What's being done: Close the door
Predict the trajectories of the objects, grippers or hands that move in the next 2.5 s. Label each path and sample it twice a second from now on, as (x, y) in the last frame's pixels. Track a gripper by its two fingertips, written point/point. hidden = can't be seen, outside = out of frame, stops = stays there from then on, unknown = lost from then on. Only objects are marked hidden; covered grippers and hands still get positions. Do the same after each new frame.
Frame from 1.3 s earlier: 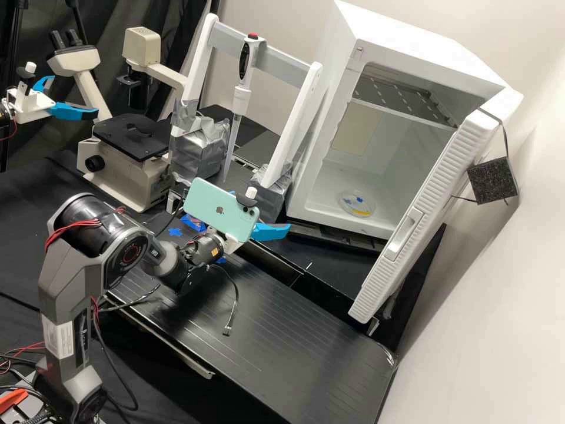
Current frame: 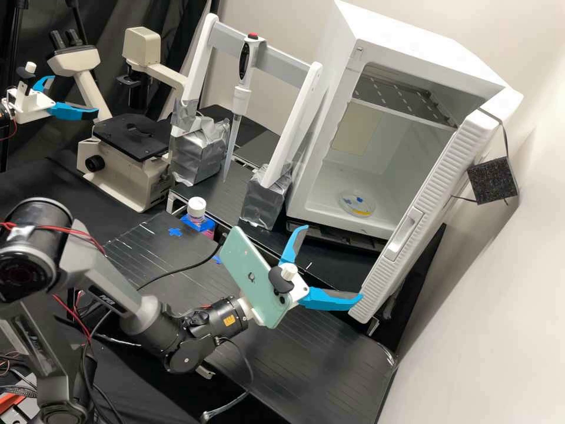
white incubator door: (437, 203) (437, 203) (436, 203) (431, 197) (416, 180) (402, 163)
robot's right gripper: (355, 303)/(292, 222) (390, 311)/(331, 233) (396, 298)/(337, 225) (384, 293)/(324, 218) (362, 268)/(297, 198) (335, 224)/(258, 173)

